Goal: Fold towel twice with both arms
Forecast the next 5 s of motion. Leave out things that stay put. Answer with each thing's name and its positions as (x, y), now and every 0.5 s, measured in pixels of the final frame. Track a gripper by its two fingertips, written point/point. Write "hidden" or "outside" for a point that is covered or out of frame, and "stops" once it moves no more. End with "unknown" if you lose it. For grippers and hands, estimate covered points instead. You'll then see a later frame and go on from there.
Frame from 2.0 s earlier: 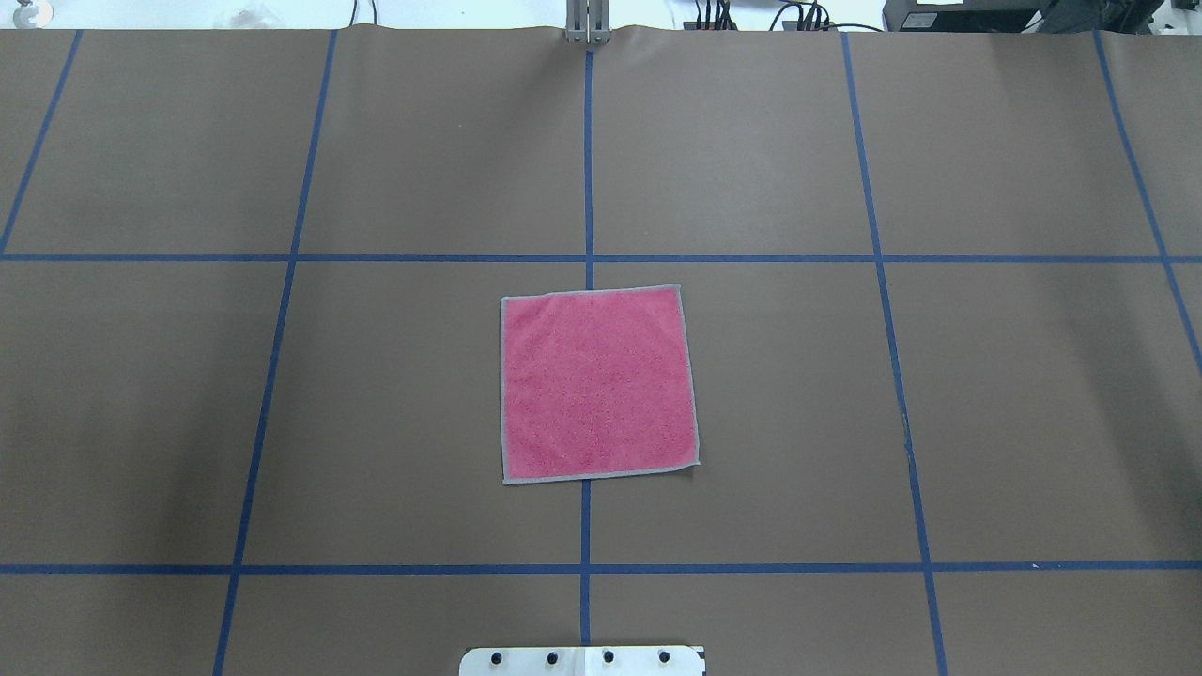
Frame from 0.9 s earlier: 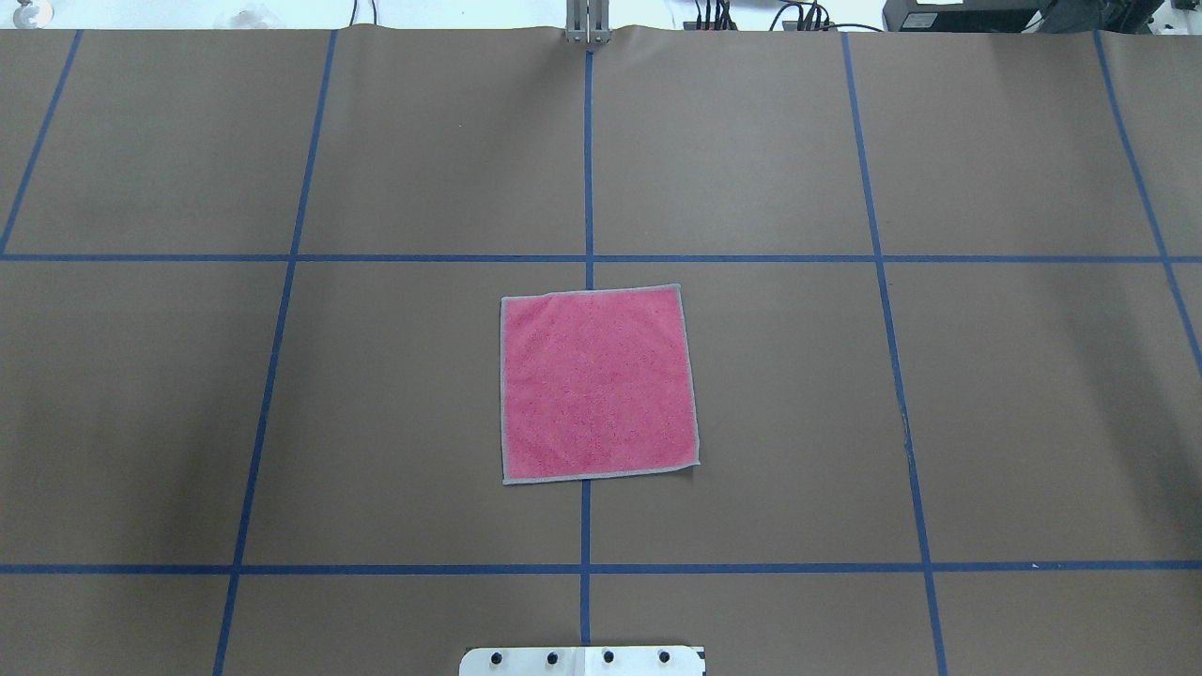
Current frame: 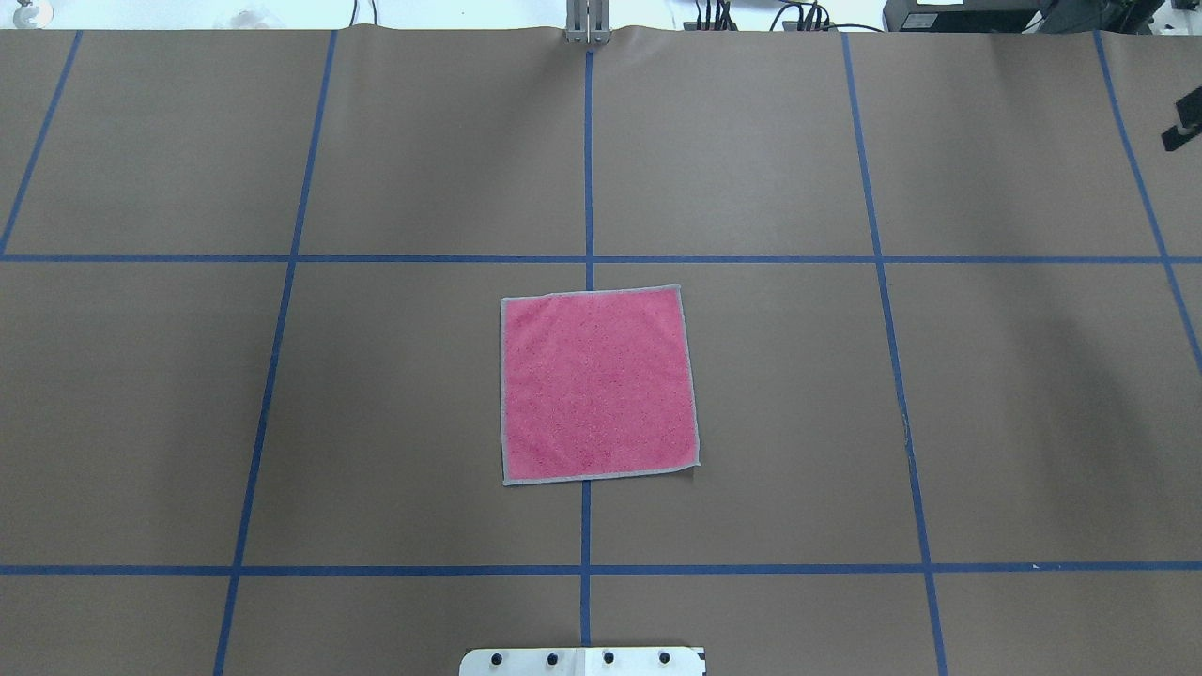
robot's left gripper: outside (189, 154)/(260, 152) (355, 264)/(421, 242) (434, 359)/(500, 330) (479, 441)/(546, 415) (497, 459)/(563, 436) (498, 459)/(563, 436) (503, 459)/(565, 437) stops
robot's right gripper: (1136, 132)/outside (1022, 137)/(1095, 130) (906, 195)/(973, 195) (876, 215)/(943, 219) stops

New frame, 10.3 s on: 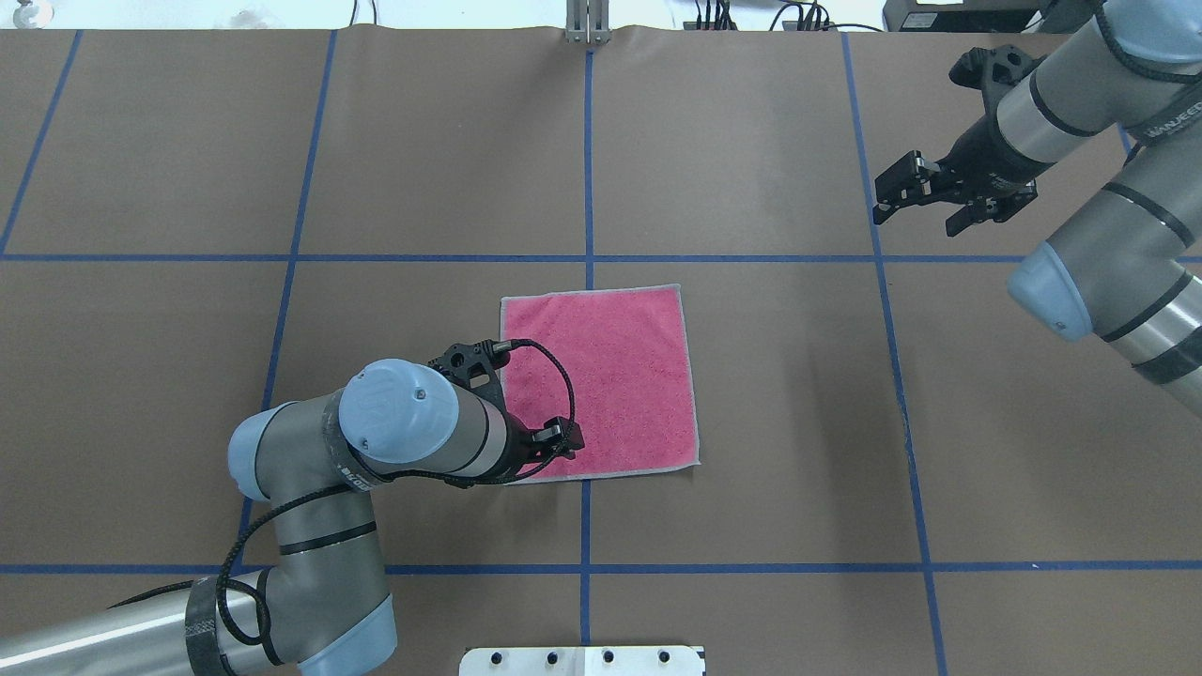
robot's left gripper: (508, 474)/(572, 452) (509, 476)/(572, 454) (520, 474)/(571, 457) (540, 469)/(557, 463) (556, 465)/(557, 464) stops
robot's right gripper: (878, 220)/(945, 230) (878, 220)/(945, 231) (878, 220)/(945, 231) (878, 221)/(946, 232) (874, 218)/(942, 230) (818, 256)/(886, 273) (707, 341)/(775, 363) (661, 410)/(729, 430) (655, 447)/(723, 464) (658, 455)/(714, 469) (669, 460)/(697, 467)

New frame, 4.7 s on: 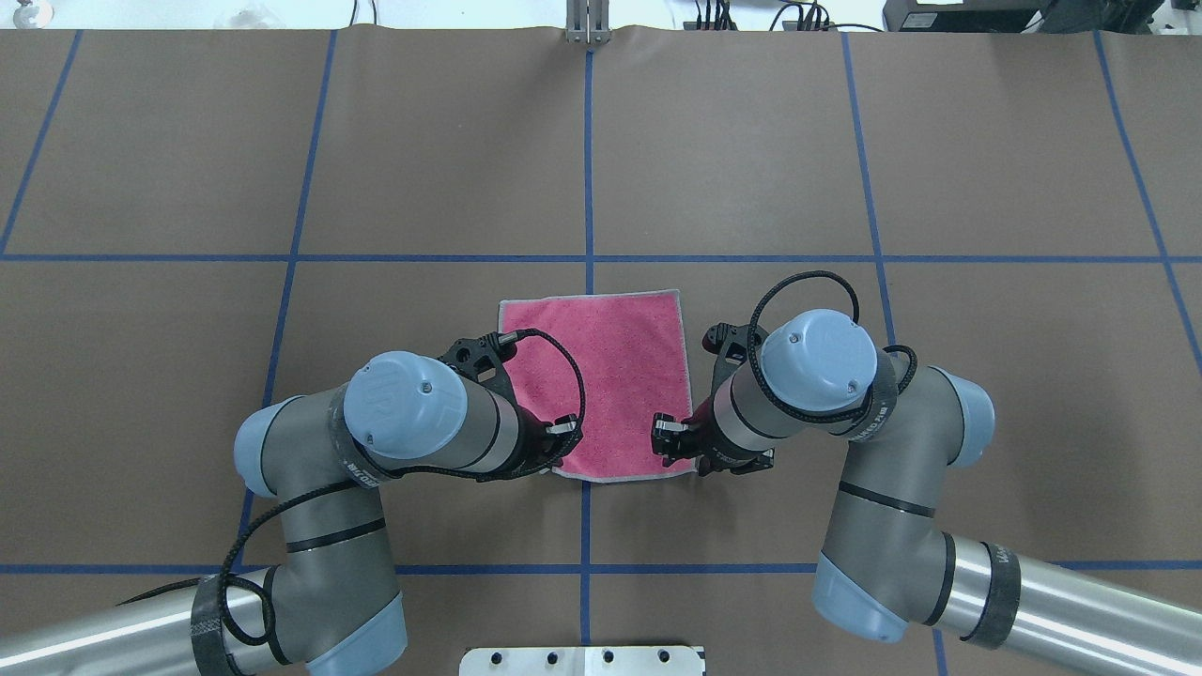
pink and grey towel: (597, 387) (596, 386) (595, 380) (593, 363) (591, 349) (590, 341) (590, 336) (590, 334) stops
robot's left gripper: (558, 460)/(559, 459) (557, 459)/(559, 459) (562, 453)/(564, 452) (569, 402)/(571, 402) (555, 369)/(557, 369) (548, 356)/(549, 356) (550, 334)/(551, 333) (544, 327)/(545, 326) (547, 321)/(549, 320) (539, 319)/(557, 308) (511, 314)/(570, 279)
robot's right gripper: (665, 459)/(703, 468) (682, 464)/(682, 464) (678, 457)/(679, 457) (693, 410)/(693, 410) (682, 373)/(683, 373) (681, 340)/(681, 340) (682, 329)/(682, 329) (676, 318)/(676, 318) (679, 312)/(681, 313) (661, 295)/(705, 314) (652, 285)/(716, 313)

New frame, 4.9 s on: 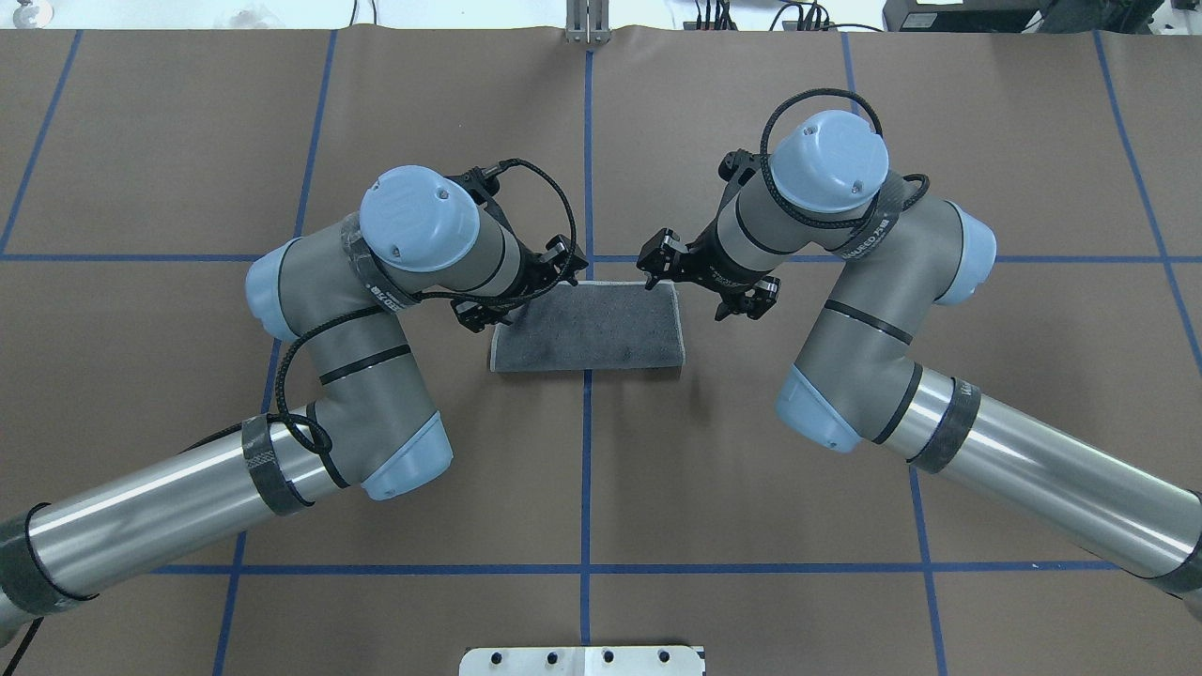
robot's left gripper: (514, 318)/(570, 285) (518, 312)/(577, 275) (531, 322)/(589, 287) (513, 295)/(569, 261) (486, 257)/(543, 224) (464, 219)/(521, 185) (453, 205)/(511, 172) stops
robot's right gripper: (653, 285)/(716, 313) (654, 285)/(717, 314) (655, 283)/(719, 311) (656, 282)/(720, 310) (660, 286)/(724, 314) (663, 317)/(725, 350) (652, 337)/(711, 373) (648, 336)/(704, 370) (645, 335)/(693, 364) (648, 335)/(692, 362) (656, 335)/(690, 356)

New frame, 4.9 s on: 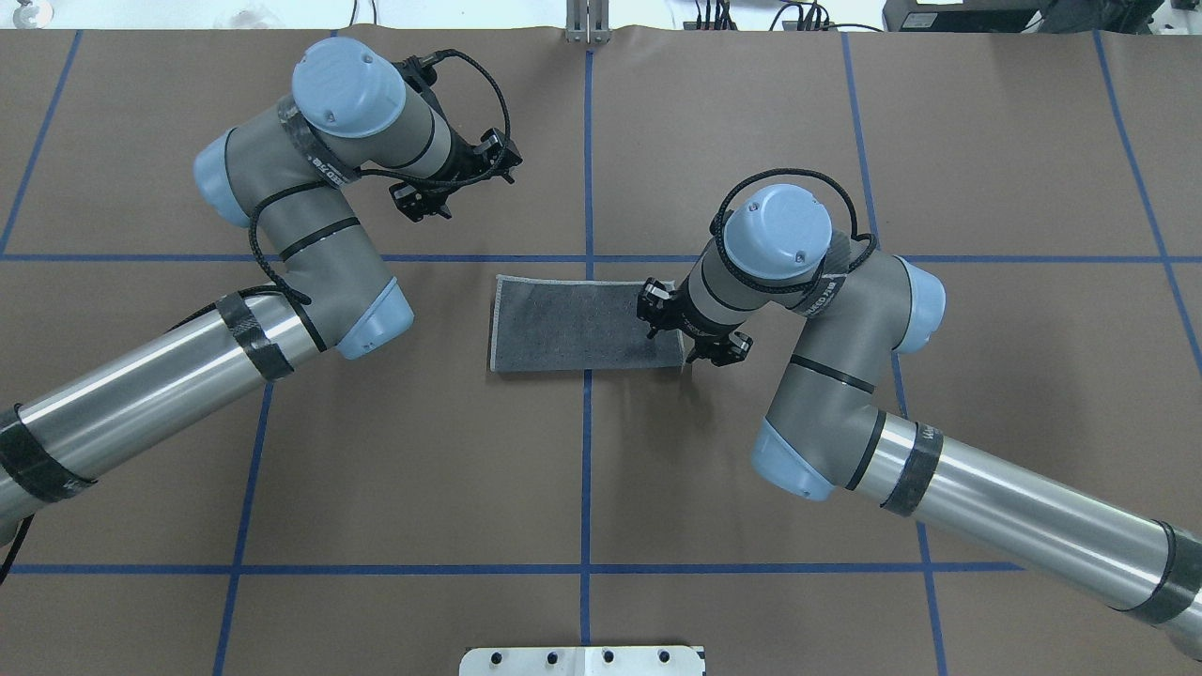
pink and grey towel: (588, 325) (586, 326) (583, 339) (573, 389) (562, 433) (545, 457) (533, 473) stops
robot's left gripper: (449, 212)/(506, 180) (450, 212)/(507, 180) (448, 211)/(505, 179) (443, 213)/(500, 182) (434, 218)/(491, 187) (433, 219)/(490, 188) (436, 220)/(494, 190) (449, 221)/(509, 187) (459, 314)/(520, 275) (505, 431)/(568, 394) (510, 464)/(573, 429)
robot's right gripper: (654, 334)/(690, 356) (671, 346)/(672, 346) (667, 364)/(667, 364) (618, 442)/(619, 442) (536, 514)/(537, 514) (493, 502)/(517, 509) (498, 395)/(573, 428) (643, 292)/(712, 324) (749, 226)/(814, 252) (765, 216)/(830, 241) (767, 218)/(831, 242)

